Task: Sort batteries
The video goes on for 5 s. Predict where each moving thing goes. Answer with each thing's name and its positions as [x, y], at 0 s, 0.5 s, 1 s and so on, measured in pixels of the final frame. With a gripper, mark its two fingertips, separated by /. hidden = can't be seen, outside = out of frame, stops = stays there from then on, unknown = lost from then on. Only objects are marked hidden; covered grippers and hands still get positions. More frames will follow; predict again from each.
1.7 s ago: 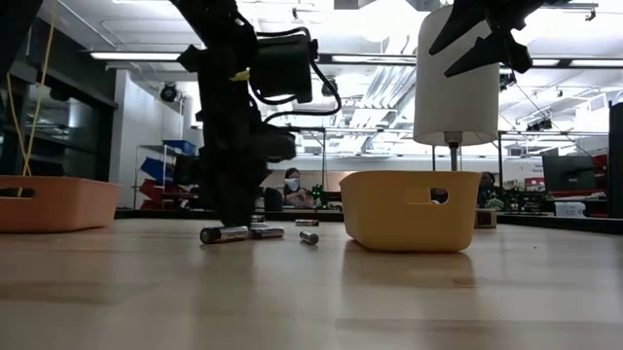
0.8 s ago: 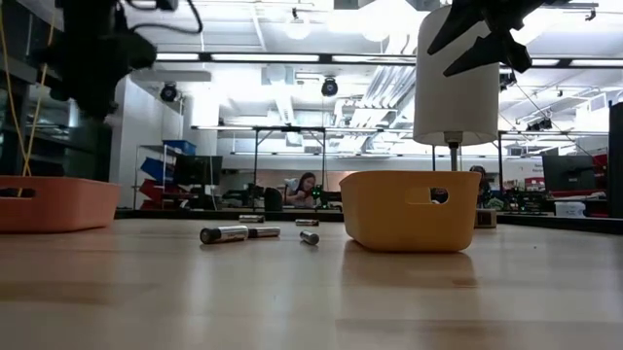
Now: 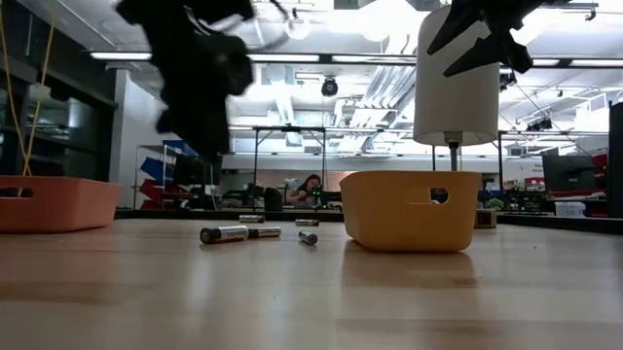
black and silver battery: [264, 232] [264, 232] [244, 197] [149, 169] hidden hidden hidden hidden hidden hidden hidden
black and silver battery: [224, 234] [224, 234] [224, 234] [224, 234] [224, 234] [224, 234] [224, 234] [223, 234] [183, 202] [99, 167] hidden
robot's left gripper: [217, 162]/[226, 153] [264, 213]/[275, 213] [242, 226]/[243, 227] [130, 162]/[131, 163] [73, 168]/[82, 169] [187, 144]/[198, 130] [242, 195]/[254, 191] [211, 235]/[226, 239] [200, 216]/[201, 217] [65, 160]/[68, 160] [64, 157]/[80, 157]

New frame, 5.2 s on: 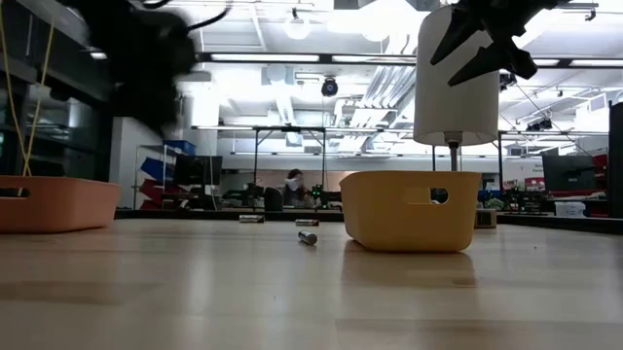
black and silver battery: [309, 237] [309, 237] [306, 237] [274, 221] [251, 209] [269, 221] [272, 225] [265, 224] [261, 224] hidden hidden
robot's left gripper: [166, 143]/[175, 131] [303, 169]/[279, 179] [320, 228]/[293, 236] [265, 237]/[262, 237] [215, 176]/[215, 176] [112, 146]/[112, 146] [229, 167]/[232, 166] [266, 215]/[270, 216] [246, 227]/[247, 227] [199, 127]/[199, 127] [70, 145]/[72, 144]

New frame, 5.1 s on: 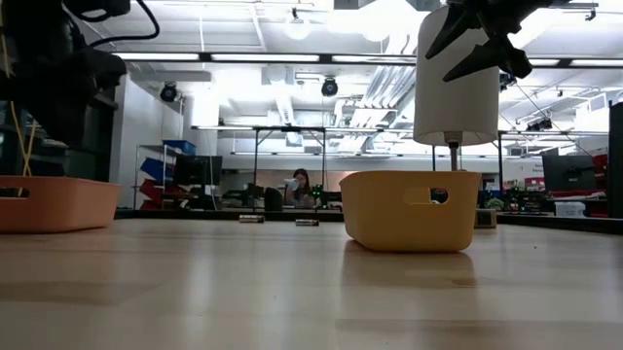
black and silver battery: [251, 219] [251, 219] [251, 219] [251, 219] [251, 219] [247, 208] [228, 156] [213, 114] hidden hidden hidden
robot's left gripper: [69, 148]/[74, 147] [131, 128]/[145, 117] [246, 147]/[252, 148] [248, 196]/[248, 199] [244, 214]/[244, 215] [240, 230]/[240, 230] [248, 152]/[249, 152] [183, 115]/[185, 115] [37, 142]/[44, 144] [166, 127]/[188, 119] [291, 170]/[286, 173]
robot's right gripper: [427, 59]/[443, 80] [427, 59]/[443, 80] [422, 52]/[437, 74] [417, 46]/[432, 69] [406, 60]/[424, 81] [400, 58]/[417, 80] [401, 58]/[417, 79] [402, 53]/[415, 76] [403, 53]/[415, 76] [398, 46]/[409, 70] [381, 22]/[389, 50]

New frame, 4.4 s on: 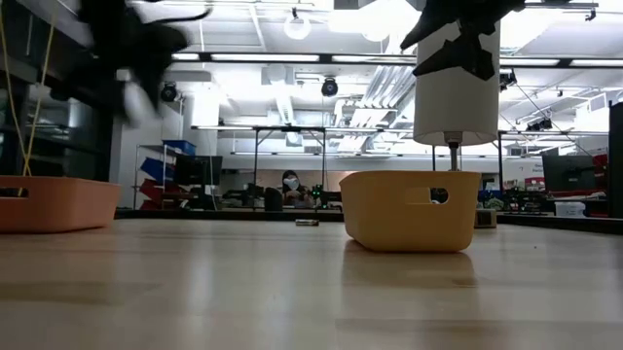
black and silver battery: [307, 223] [307, 223] [307, 223] [303, 214] [283, 172] [267, 138] hidden hidden hidden hidden hidden
orange-red plastic basket: [53, 204] [53, 204] [53, 204] [53, 204] [53, 204] [53, 204] [53, 204] [53, 204] [54, 203] [99, 203] [189, 207]
robot's left gripper: [126, 130]/[151, 122] [272, 164]/[271, 167] [301, 205]/[297, 201] [305, 222]/[301, 222] [287, 218]/[287, 218] [239, 135]/[239, 135] [112, 139]/[114, 139] [88, 142]/[101, 140] [64, 192]/[64, 192] [116, 222]/[116, 222] [264, 187]/[264, 187]
robot's right gripper: [402, 50]/[414, 74] [382, 22]/[390, 50] [380, 27]/[391, 54] [383, 17]/[393, 46] [383, 17]/[393, 46] [387, 8]/[395, 37] [388, 4]/[395, 34] outside/[398, 27] outside/[405, 23] outside/[407, 13] [444, 6]/[452, 38]

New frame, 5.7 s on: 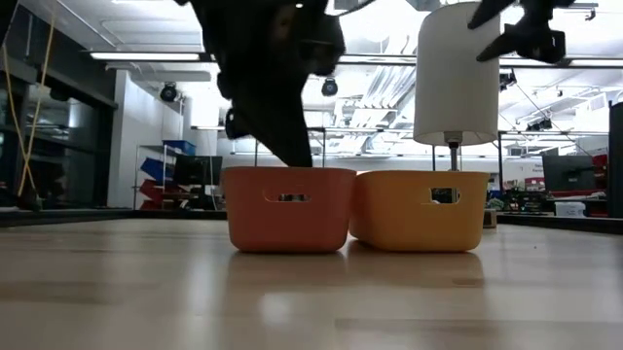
orange-red plastic basket: [289, 209] [289, 209] [289, 209] [283, 209] [274, 209] stops
yellow plastic basket: [418, 211] [418, 211] [418, 211] [411, 211] [400, 211] stops
robot's left gripper: [307, 169]/[307, 169] [199, 168]/[199, 168] [214, 235]/[214, 235] [241, 234]/[241, 234] [183, 211]/[183, 211] [214, 111]/[214, 111] [213, 106]/[213, 106] [202, 111]/[202, 111] [186, 123]/[186, 123] stops
robot's right gripper: [469, 26]/[477, 56] [515, 135]/[525, 149] [496, 215]/[496, 215] [438, 216]/[438, 216] [497, 192]/[497, 192] [517, 144]/[517, 144] [516, 96]/[516, 96] [484, 90]/[484, 90] [471, 75]/[471, 75] [452, 33]/[452, 33] [474, 24]/[474, 24]

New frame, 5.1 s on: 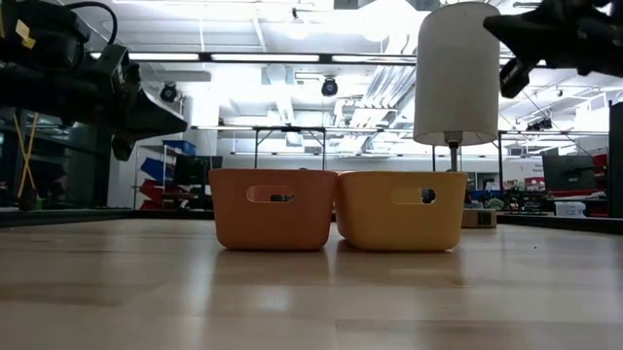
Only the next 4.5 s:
robot's left gripper: [185, 126]/[185, 126] [185, 126]/[185, 126] [185, 126]/[185, 126] [185, 126]/[185, 126] [184, 125]/[184, 125] [164, 66]/[164, 66] [163, 58]/[163, 58] stops
robot's right gripper: [481, 23]/[481, 23] [475, 65]/[475, 65] [475, 109]/[475, 109] [478, 124]/[478, 124] [482, 89]/[482, 89] [482, 94]/[482, 94] stops

